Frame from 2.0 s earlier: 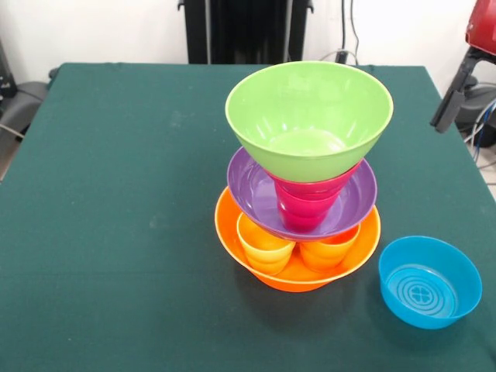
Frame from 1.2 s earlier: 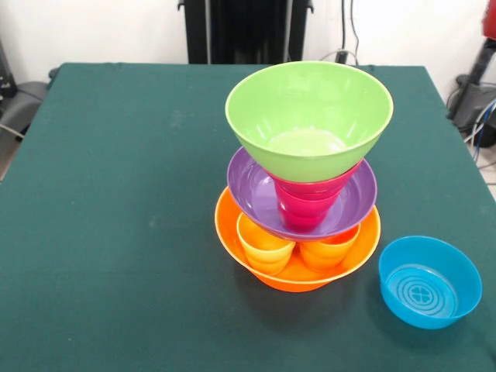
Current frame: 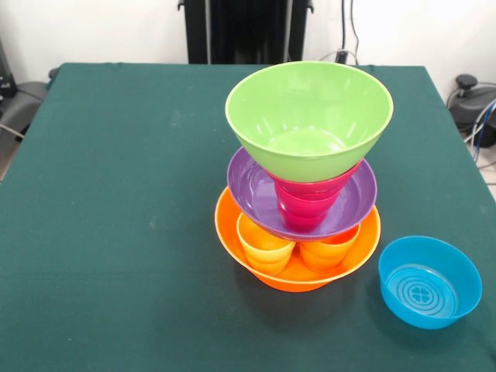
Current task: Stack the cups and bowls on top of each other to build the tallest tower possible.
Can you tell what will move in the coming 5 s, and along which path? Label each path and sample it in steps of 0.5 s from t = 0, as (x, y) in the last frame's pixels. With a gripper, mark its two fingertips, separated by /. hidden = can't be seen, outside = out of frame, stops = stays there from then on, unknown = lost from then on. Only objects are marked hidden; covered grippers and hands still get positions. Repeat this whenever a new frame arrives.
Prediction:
robot gripper: outside outside outside outside outside (489, 308)/(494, 329) (483, 309)/(494, 331) (475, 309)/(494, 331) (467, 307)/(494, 329) (459, 286)/(494, 307) (459, 290)/(494, 311)

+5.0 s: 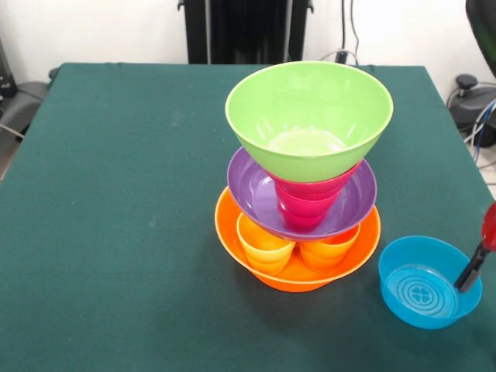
blue bowl: (429, 282) (429, 282) (423, 278) (423, 277) (422, 277) (416, 273) (419, 269) (442, 248) (467, 220) (493, 168) hidden
robot gripper: (459, 290)/(494, 311) (439, 303)/(486, 324) (418, 299)/(463, 320) (420, 298)/(463, 319) (425, 299)/(462, 316) (440, 299)/(454, 307) (442, 290)/(457, 299) (465, 266)/(479, 275) (485, 248)/(494, 257) outside outside

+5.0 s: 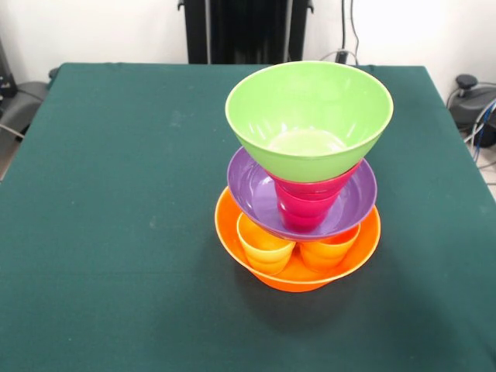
blue bowl: hidden hidden hidden (493, 45) (488, 30) (453, 29) (399, 40) (370, 48) (360, 62) (342, 59) (329, 56)
robot gripper: outside outside outside outside outside outside (430, 77)/(450, 86) (402, 84)/(425, 94) (395, 94)/(419, 103) (378, 91)/(402, 100) (367, 88)/(391, 97)

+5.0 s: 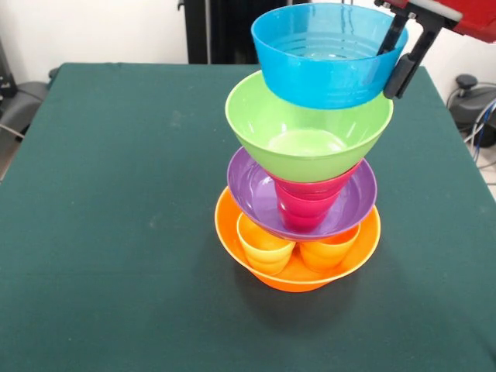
blue bowl: (329, 56) (318, 61) (315, 69) (308, 73) (308, 82) (295, 86) (282, 87) (281, 86) (286, 88) (301, 95) (301, 102)
robot gripper: (367, 88)/(391, 97) (358, 93)/(382, 102) (354, 100)/(379, 109) (347, 105)/(371, 113) (347, 112)/(371, 120) (332, 114)/(356, 122) (317, 115)/(340, 123) (315, 114)/(338, 122) (320, 114)/(343, 122) (336, 120)/(359, 128) (335, 126)/(358, 133)

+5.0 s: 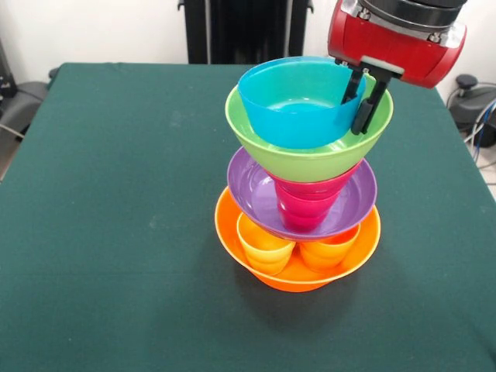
blue bowl: (301, 102) (311, 126) stops
robot gripper: (335, 126)/(358, 133) (320, 121)/(376, 140) (320, 121)/(376, 140) (319, 120)/(375, 139) (322, 110)/(379, 129) (325, 95)/(386, 115) (329, 81)/(391, 102) (343, 65)/(407, 85) (374, 36)/(444, 57) (406, 25)/(476, 44) (430, 35)/(493, 55)

